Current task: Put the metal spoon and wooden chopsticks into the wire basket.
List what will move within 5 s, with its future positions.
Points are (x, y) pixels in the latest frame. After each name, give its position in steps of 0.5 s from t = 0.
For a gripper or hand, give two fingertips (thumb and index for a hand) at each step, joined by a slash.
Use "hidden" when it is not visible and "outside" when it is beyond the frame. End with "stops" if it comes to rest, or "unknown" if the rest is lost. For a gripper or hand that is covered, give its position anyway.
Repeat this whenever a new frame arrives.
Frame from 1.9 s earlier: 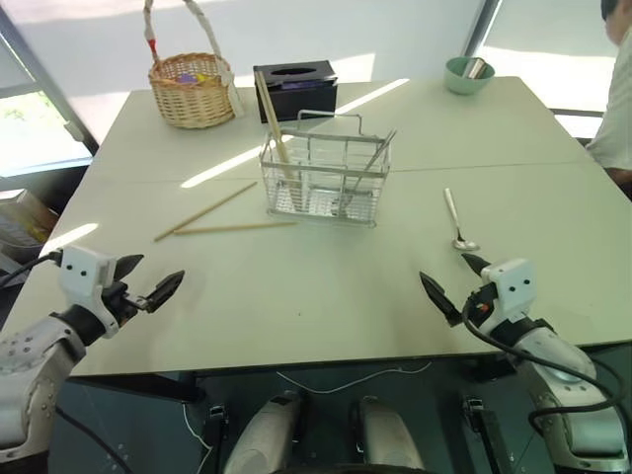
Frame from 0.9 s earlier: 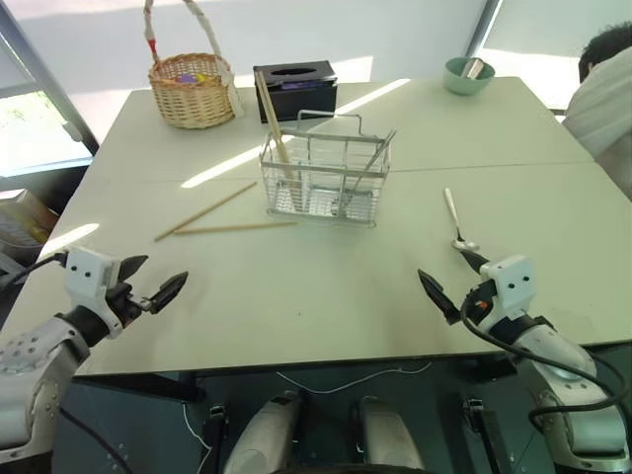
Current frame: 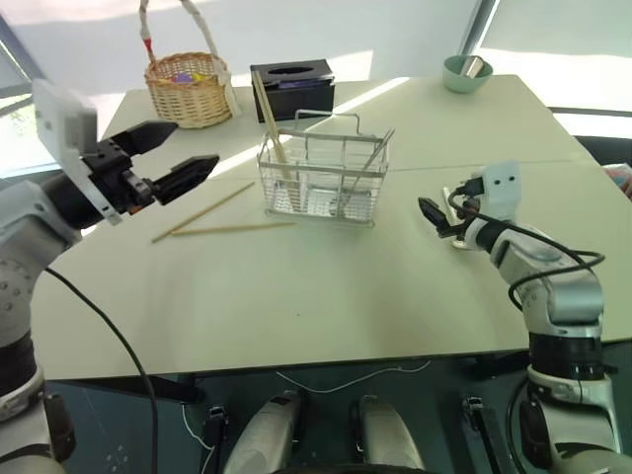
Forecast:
metal spoon: (455, 219) (454, 218) (453, 218) (453, 218) (449, 216) (418, 175) (369, 108) (337, 93) (347, 145) (356, 169) (359, 169)
wooden chopstick: (233, 228) (231, 228) (231, 228) (231, 228) (227, 229) (225, 229) (223, 230) (218, 232) (218, 231) stops
wooden chopstick: (203, 211) (201, 212) (200, 212) (200, 212) (197, 213) (194, 214) (192, 215) (185, 217) (186, 218) (188, 217) (191, 215)
left gripper: (179, 124)/(220, 157) (198, 140)/(236, 173) (209, 149)/(244, 188) (237, 178)/(259, 225) (243, 179)/(263, 229) (241, 163)/(263, 211) (239, 141)/(266, 187) (236, 132)/(265, 178) (235, 126)/(264, 171) (231, 138)/(256, 179) (229, 173)/(248, 210)
right gripper: (418, 198)/(458, 190) (431, 206)/(469, 199) (430, 211)/(470, 206) (430, 217)/(467, 212) (443, 218)/(457, 216) (416, 179)/(423, 177) (366, 115)/(373, 113) (333, 94)/(340, 92) (334, 90)/(365, 83) (356, 88)/(396, 77) (360, 149)/(393, 130)
human hand: outside outside outside outside outside outside outside (571, 130)/(560, 136) (577, 134)/(568, 141) (585, 139)/(576, 146) (594, 146)/(586, 153)

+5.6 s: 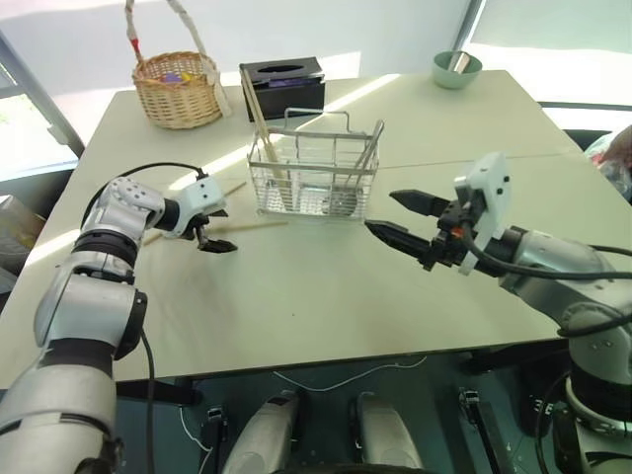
wooden chopstick: (226, 229) (223, 236) (218, 244) (225, 169) (244, 63) (267, 53) (290, 88) (280, 133) stops
left gripper: (228, 215)/(238, 248) (226, 223)/(233, 246) (223, 236)/(228, 246) (233, 162)/(236, 167) (243, 45)/(246, 50) (263, 25)/(269, 29) (285, 70)/(297, 76) (241, 72)/(280, 87) (167, 128)/(202, 154) (194, 197)/(219, 219) (189, 203)/(214, 225)
right gripper: (364, 222)/(389, 194) (370, 212)/(397, 186) (377, 200)/(405, 177) (376, 196)/(405, 174) (374, 193)/(404, 172) (374, 189)/(404, 170) (374, 189)/(404, 171) (371, 200)/(400, 180) (361, 228)/(385, 201) (354, 240)/(375, 210) (358, 238)/(381, 208)
human hand: (606, 155)/(598, 162) (611, 164)/(605, 173) (617, 171)/(612, 178) (616, 174)/(610, 180) (610, 172)/(602, 171) (607, 169)/(599, 167) (608, 164)/(600, 165) (599, 161)/(591, 160) (590, 154)/(582, 150) (587, 149)/(579, 146) (594, 156)/(585, 152)

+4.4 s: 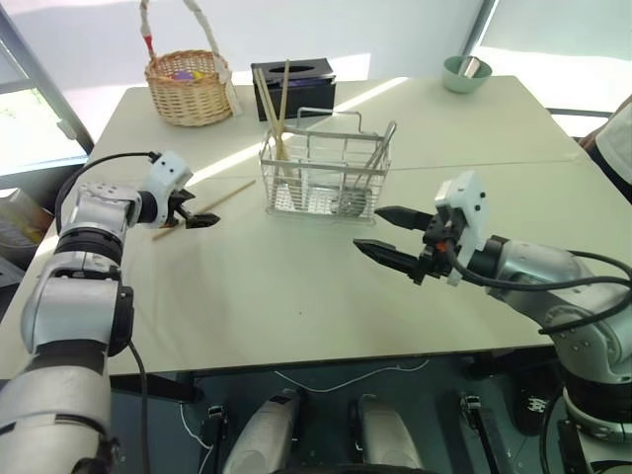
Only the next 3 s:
wooden chopstick: (204, 209) (205, 209) (209, 213) (206, 191) (224, 67) (265, 37) (299, 70)
left gripper: (196, 196)/(220, 218) (190, 202)/(215, 224) (203, 214)/(211, 222) (203, 194)/(206, 198) (221, 63)/(227, 64) (262, 40)/(269, 42) (297, 84)/(303, 88)
right gripper: (353, 241)/(374, 210) (357, 238)/(380, 209) (364, 228)/(388, 200) (363, 228)/(388, 201) (362, 226)/(388, 200) (365, 223)/(392, 199) (367, 221)/(395, 199)
human hand: (586, 148)/(578, 144) (592, 155)/(583, 151) (598, 163)/(589, 158) (602, 165)/(593, 161) stops

